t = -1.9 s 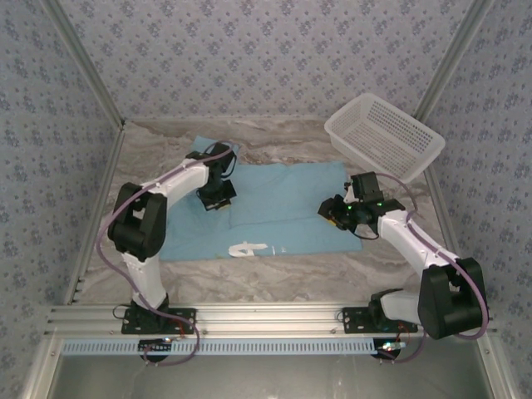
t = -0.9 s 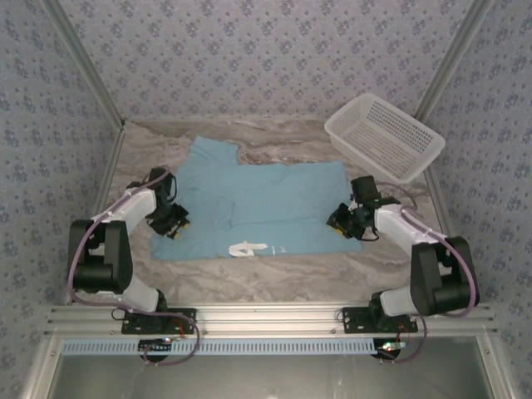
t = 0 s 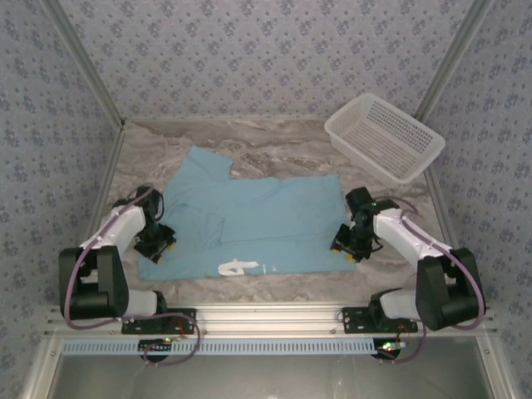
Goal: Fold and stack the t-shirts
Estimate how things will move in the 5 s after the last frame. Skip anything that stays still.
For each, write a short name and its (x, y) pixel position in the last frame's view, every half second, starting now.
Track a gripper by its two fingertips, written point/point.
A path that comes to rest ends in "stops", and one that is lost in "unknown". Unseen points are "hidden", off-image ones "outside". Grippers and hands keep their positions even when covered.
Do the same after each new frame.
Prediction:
robot's left gripper: (161, 258)/(168, 249) (174, 163)/(180, 157) (184, 145)/(194, 139) (194, 149)/(201, 146) (196, 151)/(196, 151) (199, 138)/(199, 138) (198, 132)/(198, 132) (194, 120)/(194, 120) (197, 139)/(197, 139) (162, 200)/(162, 200) (153, 227)/(153, 227)
robot's right gripper: (335, 251)/(346, 257) (320, 181)/(333, 186) (318, 165)/(331, 170) (319, 165)/(332, 170) (325, 171)/(339, 175) (327, 172)/(339, 175) (334, 174)/(334, 175) (337, 172)/(337, 172) (339, 179)/(340, 179) (345, 206)/(346, 206) (345, 213)/(345, 213)

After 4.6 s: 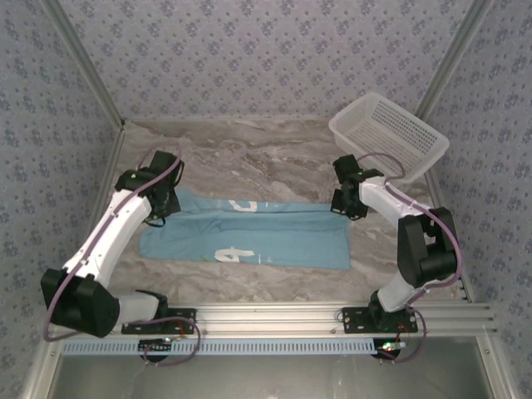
robot's left gripper: (158, 210)/(158, 210) (153, 235)/(153, 235) (145, 228)/(156, 219) (154, 196)/(163, 187) (167, 192)/(174, 186) (161, 190)/(161, 190) (149, 190)/(149, 190) (143, 197)/(155, 190) (184, 218)/(195, 212) (195, 222)/(200, 219) (184, 223)/(197, 218)
robot's right gripper: (345, 211)/(346, 212) (344, 216)/(347, 216) (346, 224)/(355, 227) (338, 205)/(349, 211) (334, 209)/(343, 214) (337, 210)/(344, 213) (338, 210)/(345, 213) (329, 197)/(343, 201) (310, 205)/(323, 208) (308, 205)/(321, 208) (306, 207)/(319, 210)

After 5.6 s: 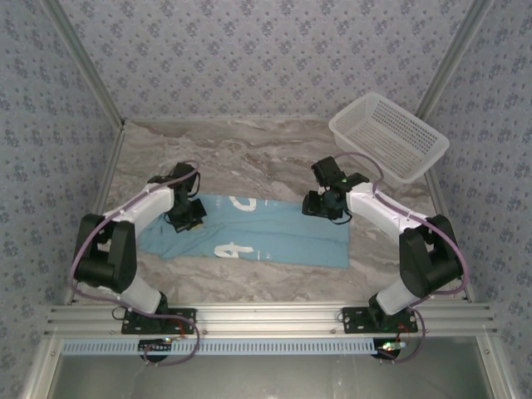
robot's left gripper: (197, 225)/(197, 225) (208, 245)/(208, 245) (203, 248)/(211, 239) (161, 233)/(167, 225) (167, 228)/(168, 227) (155, 237)/(157, 235) (134, 205)/(142, 193) (152, 199)/(158, 191) (151, 193)/(151, 193) (145, 198)/(151, 190) (160, 233)/(168, 224)
robot's right gripper: (307, 211)/(321, 213) (307, 211)/(320, 214) (307, 215)/(321, 217) (302, 215)/(315, 217) (301, 214)/(314, 217) (300, 215)/(313, 218) (314, 205)/(326, 210) (318, 199)/(330, 204) (324, 202)/(334, 207) (324, 200)/(335, 204) (299, 189)/(312, 193)

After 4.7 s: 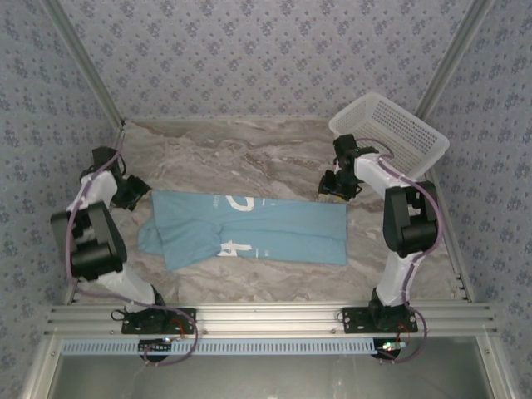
light blue t-shirt: (238, 228) (238, 228) (239, 227) (240, 227) (240, 227) (239, 227) (239, 227) (247, 218) (272, 199) (278, 195) (274, 196)
robot's left gripper: (140, 202)/(147, 193) (161, 241)/(169, 232) (164, 240)/(165, 238) (158, 228)/(158, 228) (155, 219)/(155, 219) (150, 220)/(158, 213) (166, 229)/(172, 223) (186, 216)/(188, 214) (237, 150)/(240, 147) (231, 139)/(240, 131) (262, 195)/(268, 189)
robot's right gripper: (323, 194)/(335, 197) (288, 196)/(301, 200) (287, 196)/(299, 200) (287, 197)/(299, 202) (289, 202)/(300, 207) (292, 207)/(305, 211) (313, 211)/(325, 215) (320, 222)/(331, 225) (310, 243)/(321, 250) (298, 228)/(310, 238) (308, 220)/(318, 225)

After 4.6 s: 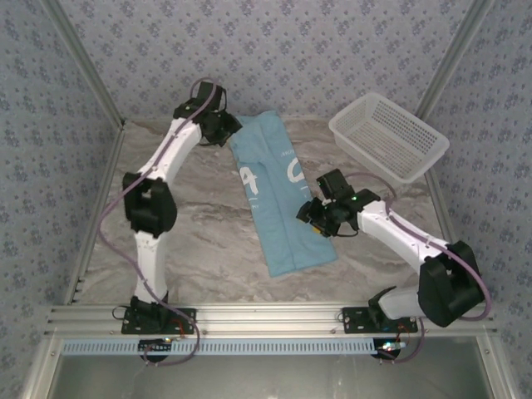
light blue t-shirt: (278, 195) (273, 196) (267, 196) stops
robot's left gripper: (230, 139)/(238, 131) (262, 200)/(268, 194) (237, 209)/(243, 204) (234, 229)/(245, 222) (226, 286)/(239, 277) (227, 285)/(239, 276) (236, 274)/(248, 265) (232, 274)/(244, 264) (233, 275)/(244, 266) stops
robot's right gripper: (301, 220)/(313, 229) (306, 224)/(316, 229) (284, 233)/(294, 239) (298, 226)/(310, 234) (306, 257)/(319, 265) (305, 264)/(317, 271) (304, 266)/(316, 271) (295, 266)/(307, 271) (300, 269)/(310, 272) (300, 266)/(301, 266) (299, 266)/(299, 266)

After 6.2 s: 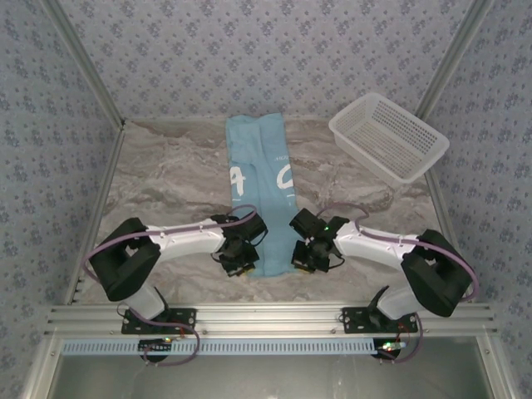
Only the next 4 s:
light blue t-shirt: (263, 196) (260, 202) (255, 204) (255, 192) (255, 185) stops
robot's left gripper: (246, 271)/(247, 270) (232, 277)/(232, 277) (228, 276)/(228, 276) (229, 230)/(229, 230) (231, 202)/(231, 202) (223, 189)/(233, 180) (215, 245)/(224, 234) (221, 240)/(228, 230) (228, 227)/(229, 226)
robot's right gripper: (300, 268)/(301, 269) (296, 277)/(297, 277) (289, 281)/(289, 282) (284, 231)/(284, 231) (281, 198)/(281, 199) (277, 179)/(289, 187) (280, 224)/(294, 232) (280, 233)/(290, 240) (280, 227)/(285, 230)

